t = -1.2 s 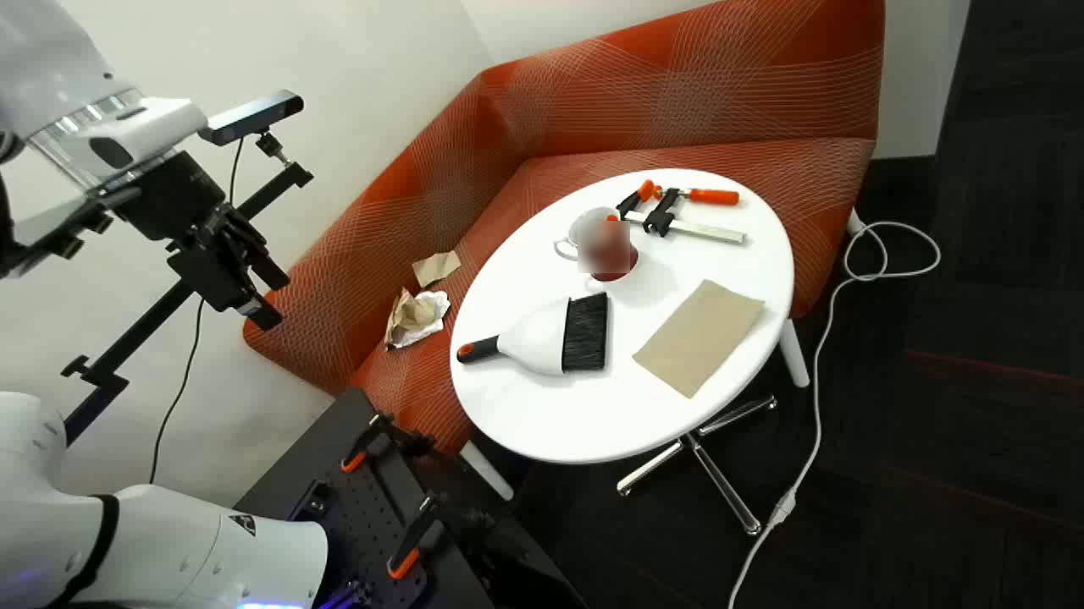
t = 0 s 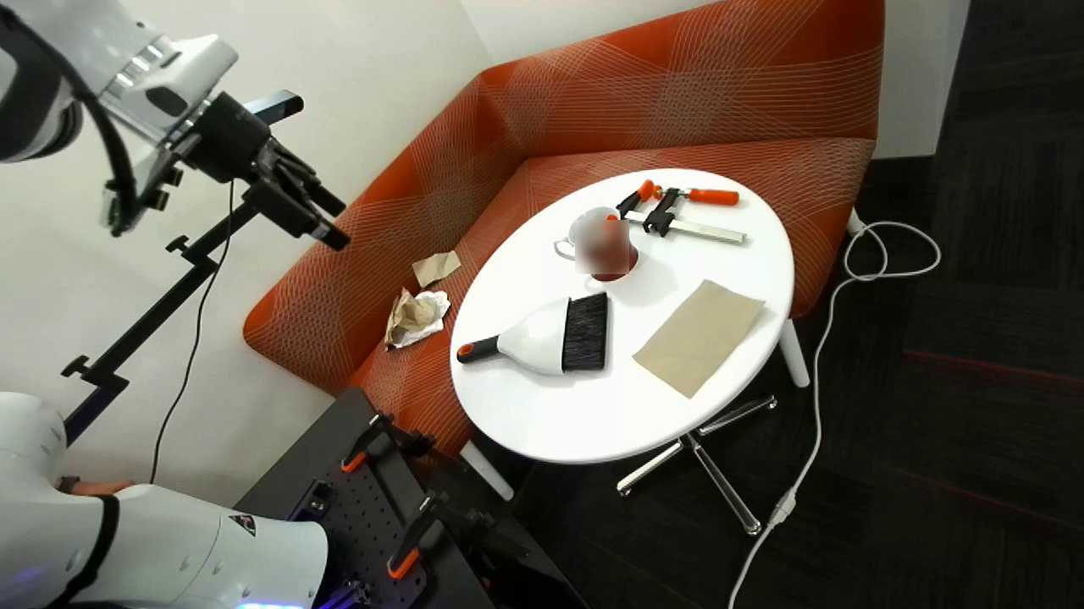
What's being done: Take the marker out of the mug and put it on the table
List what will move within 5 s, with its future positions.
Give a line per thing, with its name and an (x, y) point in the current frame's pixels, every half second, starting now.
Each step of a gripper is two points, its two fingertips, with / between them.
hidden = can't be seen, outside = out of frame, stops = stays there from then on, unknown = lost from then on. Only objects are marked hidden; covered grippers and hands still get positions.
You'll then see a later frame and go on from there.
red-capped marker: (608, 245) (608, 245) (608, 245) (608, 245) (608, 245) (608, 245) (608, 245) (608, 245) (608, 245) (603, 233) (579, 196)
gripper: (345, 245)/(340, 214) (441, 188)/(437, 154) (519, 190)/(523, 152) (531, 190)/(535, 154) (551, 219)/(557, 183) (568, 222)/(571, 205) (581, 225)/(584, 208) (594, 234)/(596, 219) (606, 240)/(608, 226) (604, 231)/(605, 224) (585, 186)/(586, 179)

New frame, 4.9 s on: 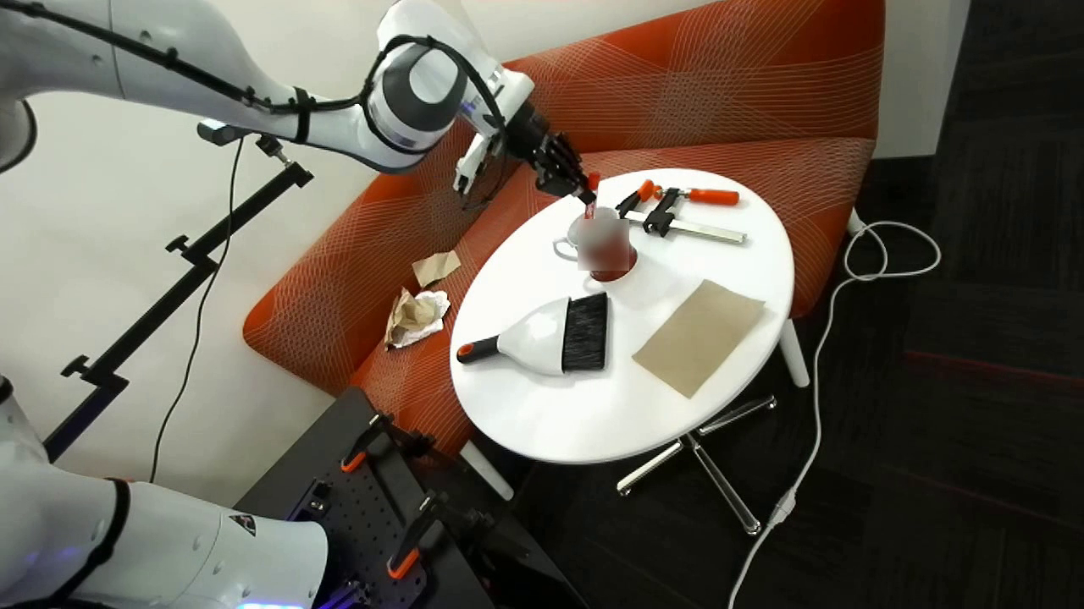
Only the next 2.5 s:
red-capped marker: (591, 205) (547, 176) (526, 197) (534, 217) (546, 237) (558, 257)
gripper: (593, 200)/(594, 193) (546, 171)/(547, 165) (525, 188)/(523, 184) (539, 215)/(536, 212) (542, 230)/(539, 228) (547, 231)/(537, 225)

